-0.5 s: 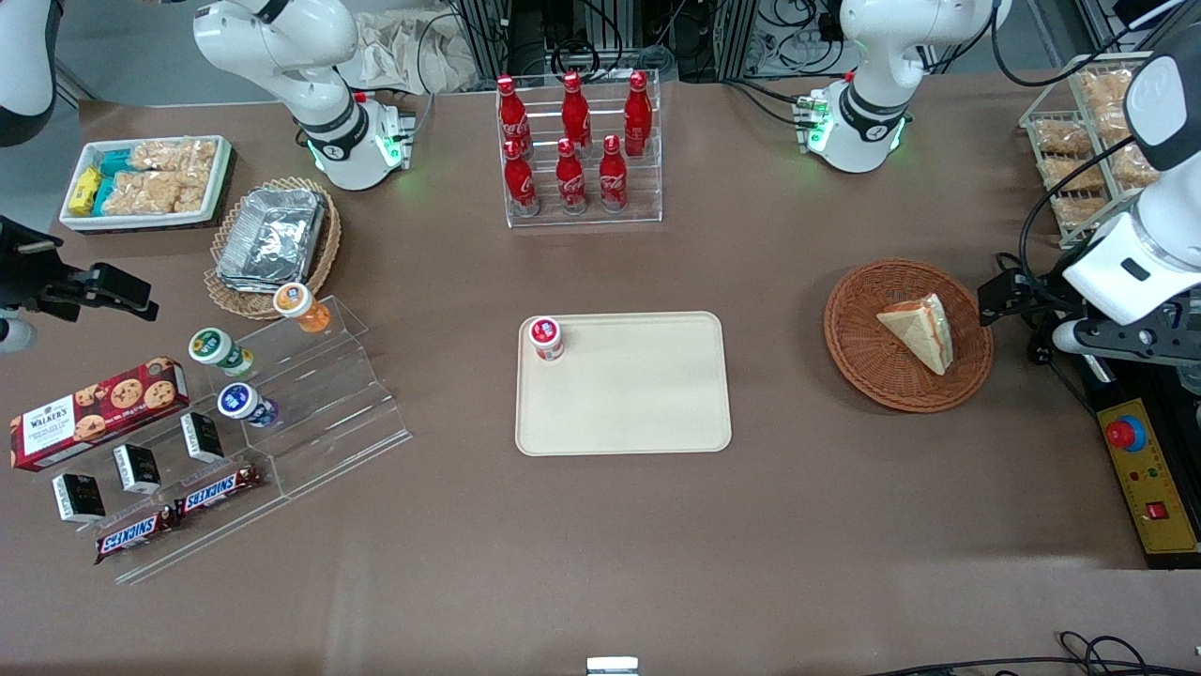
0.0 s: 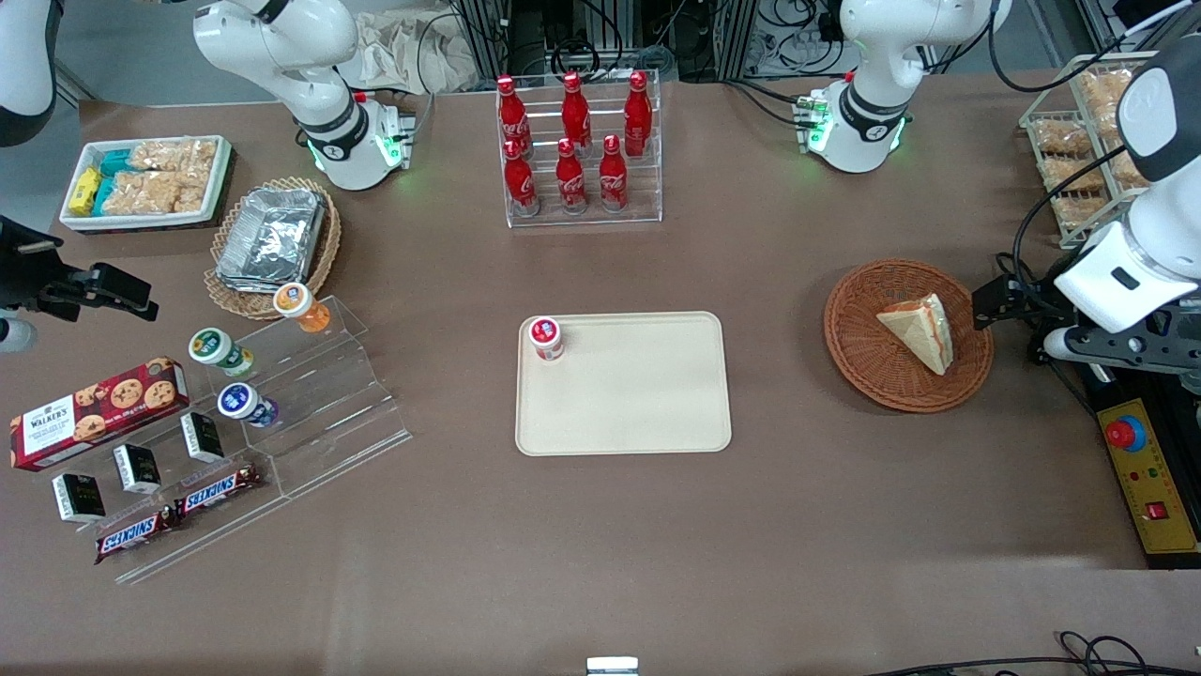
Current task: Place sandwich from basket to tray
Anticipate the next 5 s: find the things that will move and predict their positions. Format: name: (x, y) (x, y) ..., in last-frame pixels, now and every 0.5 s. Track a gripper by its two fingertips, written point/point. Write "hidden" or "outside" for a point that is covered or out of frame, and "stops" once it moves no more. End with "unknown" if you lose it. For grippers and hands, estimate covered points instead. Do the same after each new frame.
triangular sandwich: (919, 330) (919, 330) (919, 330) (919, 330) (919, 330) (919, 330) (919, 330) (920, 332) (921, 336) (932, 334) (967, 327)
gripper: (977, 324)/(1050, 332) (976, 324)/(1048, 332) (973, 315)/(1046, 324) (981, 295)/(1053, 295) (965, 297)/(1029, 285) (934, 292)/(985, 269) (914, 307)/(955, 278) (898, 323)/(933, 291) (899, 326)/(925, 302) (913, 325)/(927, 311) (948, 313)/(963, 297)

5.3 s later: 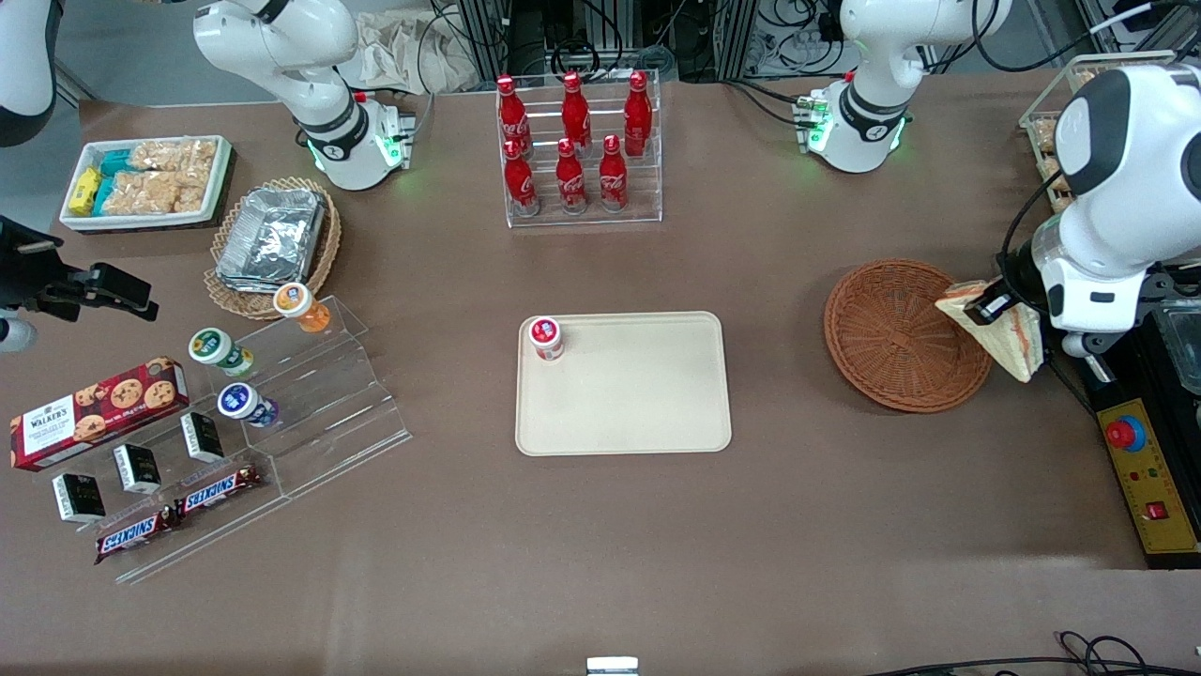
triangular sandwich: (996, 327) (885, 348) (796, 366) (728, 382) (710, 391) stops
gripper: (973, 312)/(991, 296) (869, 321)/(895, 311) (755, 340)/(780, 336) (709, 353)/(732, 351) (699, 366)/(721, 365) (695, 370)/(724, 367) (689, 374)/(741, 369) (717, 368)/(777, 357) (814, 371)/(881, 360) (919, 377)/(992, 372) (1025, 358)/(1102, 355)

